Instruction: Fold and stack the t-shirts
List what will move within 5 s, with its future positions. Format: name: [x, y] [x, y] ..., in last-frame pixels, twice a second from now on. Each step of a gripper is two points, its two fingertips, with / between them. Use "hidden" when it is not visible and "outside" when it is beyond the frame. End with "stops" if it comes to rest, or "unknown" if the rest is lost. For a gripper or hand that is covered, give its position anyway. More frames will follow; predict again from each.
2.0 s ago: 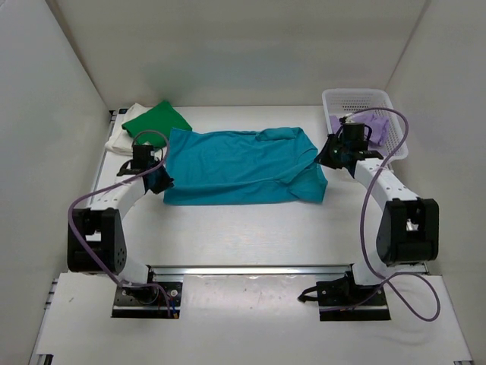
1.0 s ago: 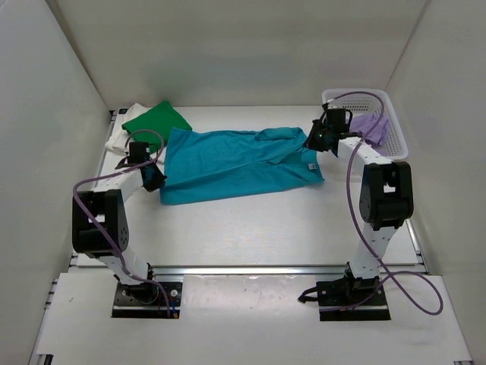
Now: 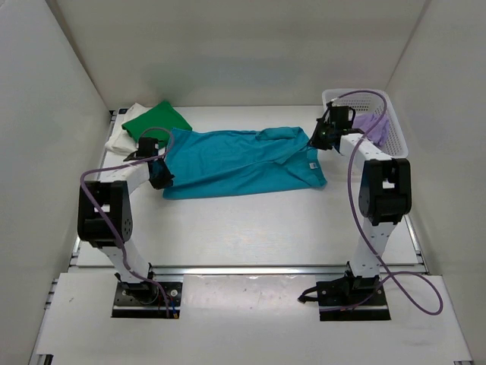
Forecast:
teal t-shirt: [240, 163] [240, 163] [240, 163] [240, 163] [240, 164] [243, 179] [245, 188] stops
robot's left gripper: [170, 184]/[171, 184] [156, 184]/[164, 178] [164, 202]/[170, 196] [167, 194]/[167, 194] [164, 195]/[164, 195] [162, 207]/[163, 207] [163, 205]/[163, 205] [171, 211]/[174, 209] [165, 214]/[168, 212] [166, 216]/[170, 214] [170, 215]/[170, 215]
robot's right gripper: [309, 144]/[311, 145] [313, 154]/[315, 155] [320, 189]/[325, 193] [320, 182]/[323, 185] [326, 179]/[327, 180] [331, 211]/[332, 213] [329, 211]/[334, 215] [300, 208]/[302, 209] [298, 206]/[300, 207] stops

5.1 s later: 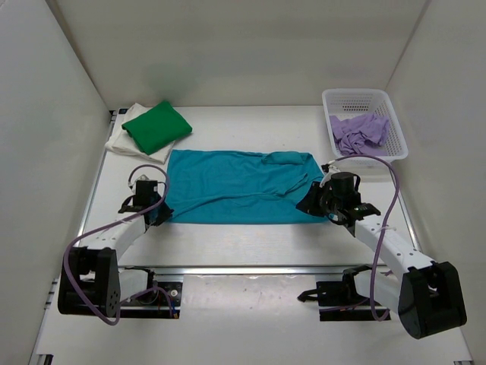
robot's left gripper: [170, 214]/[170, 214] [170, 197]/[170, 197] [167, 193]/[170, 190] [171, 185]/[179, 178] [176, 209]/[183, 203] [178, 207]/[185, 202] [179, 207]/[186, 201] [180, 206]/[187, 201] [180, 206]/[187, 201] [179, 206]/[186, 201] [177, 205]/[183, 199]
robot's right gripper: [297, 206]/[299, 207] [299, 200]/[303, 201] [286, 195]/[295, 198] [283, 191]/[286, 192] [276, 175]/[277, 175] [276, 172]/[278, 172] [277, 185]/[283, 186] [271, 180]/[277, 180] [271, 180]/[273, 180] [262, 172]/[271, 171] [302, 195]/[310, 197]

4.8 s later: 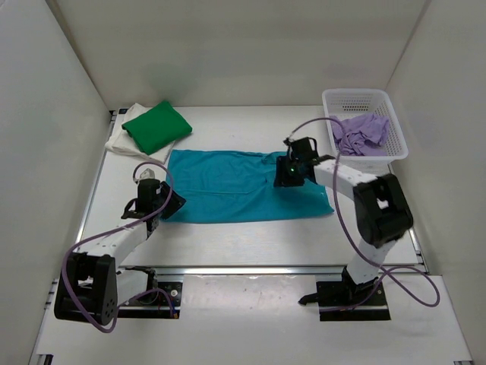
robot's left gripper: [178, 205]/[184, 200] [175, 202]/[181, 196] [173, 203]/[177, 197] [159, 209]/[162, 203] [173, 190]/[176, 187] [173, 148]/[177, 146] [169, 151]/[179, 147] [170, 152]/[179, 148] [176, 154]/[180, 153] [178, 155]/[178, 155] [175, 158]/[175, 158]
robot's right gripper: [276, 185]/[285, 185] [319, 206]/[331, 212] [325, 211]/[328, 213] [329, 221]/[331, 223] [323, 204]/[325, 205] [298, 174]/[300, 175] [299, 160]/[305, 162] [299, 150]/[306, 153] [298, 156]/[303, 158] [297, 153]/[298, 153] [303, 157]/[305, 157]

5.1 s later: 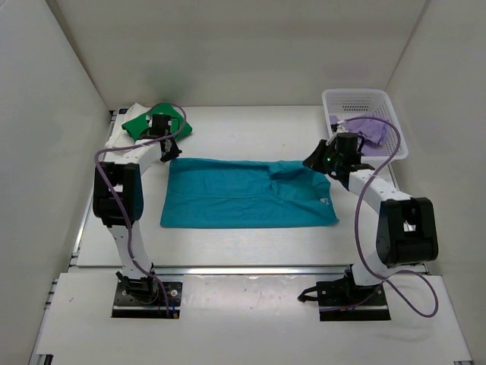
robot's left gripper: [174, 157]/[174, 157] [170, 156]/[170, 156] [169, 162]/[169, 162] [166, 176]/[166, 176] [161, 178]/[166, 175] [189, 176]/[194, 173] [217, 171]/[222, 169] [208, 177]/[213, 175] [205, 176]/[209, 173] [199, 175]/[204, 172] [197, 174]/[201, 172]
robot's right gripper: [304, 162]/[306, 162] [313, 172]/[314, 173] [311, 206]/[313, 207] [313, 212]/[314, 213] [311, 218]/[316, 219] [314, 191]/[320, 193] [315, 189]/[322, 193] [317, 188]/[321, 190] [311, 185]/[316, 188] [318, 182]/[319, 183] [316, 186]/[322, 190]

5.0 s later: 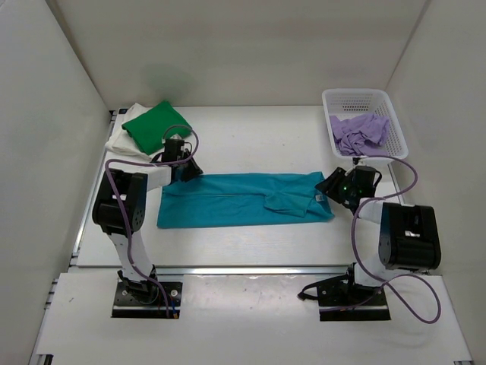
teal t-shirt: [244, 199] [244, 199] [244, 199] [244, 196] [244, 197] [244, 198] [244, 198] [245, 198] [244, 199] [244, 199] [236, 190]
robot's left gripper: [197, 174]/[201, 172] [197, 167]/[202, 165] [198, 170]/[203, 167] [196, 171]/[202, 169] [189, 177]/[194, 174] [173, 180]/[183, 176] [176, 182]/[182, 179] [173, 185]/[177, 183] [178, 184]/[182, 182] [173, 193]/[176, 190] [175, 176]/[181, 173]
robot's right gripper: [316, 186]/[323, 190] [293, 195]/[295, 195] [264, 210]/[271, 208] [270, 204]/[275, 202] [271, 205]/[273, 204] [273, 212]/[280, 210] [278, 201]/[279, 201] [282, 214]/[284, 214] [298, 217]/[299, 218] [294, 192]/[296, 192] [267, 157]/[271, 158]

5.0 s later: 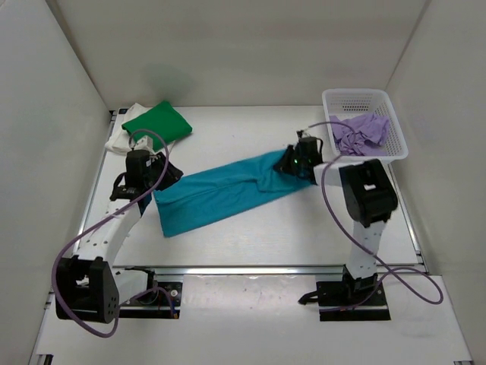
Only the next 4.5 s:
teal t-shirt: [236, 190] [226, 178] [226, 177] [227, 178] [245, 195] [250, 199] [250, 199] [250, 196] [240, 183] [238, 179]
robot's left gripper: [175, 175]/[181, 172] [184, 171]/[189, 169] [192, 157]/[193, 156] [193, 163]/[197, 162] [212, 165]/[222, 165] [236, 145]/[249, 146] [253, 139]/[265, 139] [258, 134]/[258, 134] [215, 126]/[224, 122] [198, 147]/[210, 143]
robot's right gripper: [274, 167]/[276, 168] [258, 144]/[260, 144] [228, 212]/[235, 212] [221, 201]/[223, 202] [256, 219]/[258, 219] [269, 223]/[276, 224] [274, 228]/[281, 229] [275, 229]/[282, 229] [272, 230]/[281, 231] [265, 235]/[275, 235]

